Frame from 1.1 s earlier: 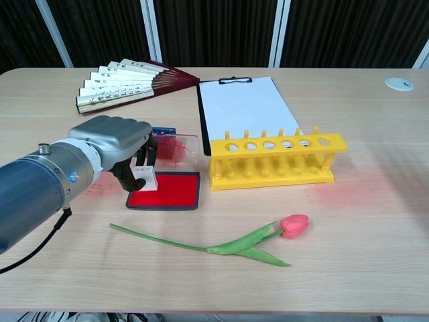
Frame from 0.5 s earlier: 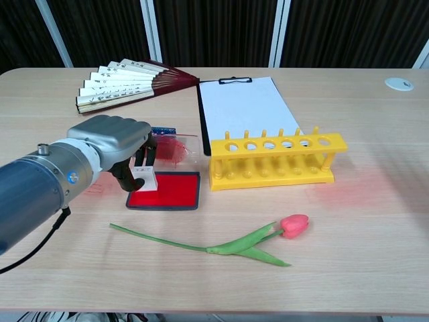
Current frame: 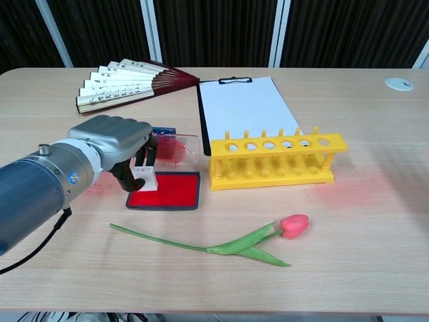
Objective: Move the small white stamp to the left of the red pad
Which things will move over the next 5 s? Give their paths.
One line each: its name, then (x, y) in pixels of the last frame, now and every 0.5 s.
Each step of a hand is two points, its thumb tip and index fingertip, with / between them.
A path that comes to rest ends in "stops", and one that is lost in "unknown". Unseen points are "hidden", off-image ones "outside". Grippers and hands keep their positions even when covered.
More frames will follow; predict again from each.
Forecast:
small white stamp with red base: (145, 182) (146, 180) (148, 176) (153, 180) (151, 177) (149, 182) (151, 179) (149, 177) (145, 176) (125, 162) (93, 162)
five-fingered robot hand: (142, 182)/(149, 168) (144, 180)/(150, 166) (146, 177)/(151, 163) (151, 180)/(158, 166) (148, 177)/(157, 164) (146, 182)/(155, 168) (147, 178)/(156, 165) (146, 178)/(155, 164) (142, 177)/(151, 163) (120, 162)/(129, 148) (87, 161)/(96, 147)

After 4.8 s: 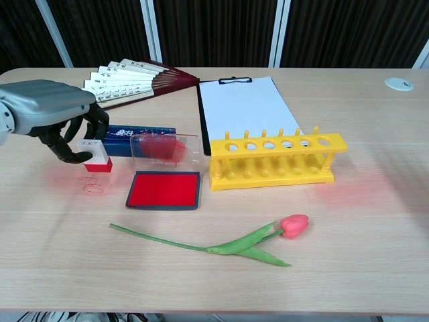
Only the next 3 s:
small white stamp with red base: (95, 156) (88, 170) (87, 179) (86, 181) (84, 182) stops
five-fingered robot hand: (90, 156)/(99, 141) (83, 170)/(92, 156) (81, 179)/(90, 166) (81, 180)/(90, 168) (78, 180)/(89, 168) (78, 180)/(90, 168) (70, 188)/(94, 158)

